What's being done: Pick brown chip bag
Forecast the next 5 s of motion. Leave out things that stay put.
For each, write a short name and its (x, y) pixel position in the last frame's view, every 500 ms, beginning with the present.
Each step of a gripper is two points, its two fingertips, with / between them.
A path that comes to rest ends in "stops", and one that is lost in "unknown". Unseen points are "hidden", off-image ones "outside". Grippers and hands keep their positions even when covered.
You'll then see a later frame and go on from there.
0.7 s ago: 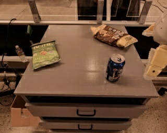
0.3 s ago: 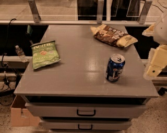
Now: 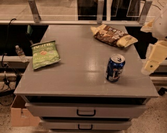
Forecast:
robot gripper: (145, 73)/(144, 64) (132, 50)/(132, 44) (122, 36)/(122, 31) (121, 34)/(122, 29) (118, 33)/(119, 29) (113, 35)/(116, 30) (110, 36)/(114, 31) (108, 37)/(112, 32) (108, 40)/(111, 34) (109, 42)/(111, 36) (110, 40)/(112, 37)

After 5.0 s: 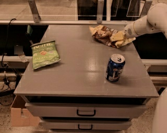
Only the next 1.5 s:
brown chip bag: (111, 37) (105, 33) (98, 30) (93, 27)
robot gripper: (110, 40)/(112, 37) (106, 35)/(107, 32) (102, 29)/(103, 27) (99, 26)/(100, 23)

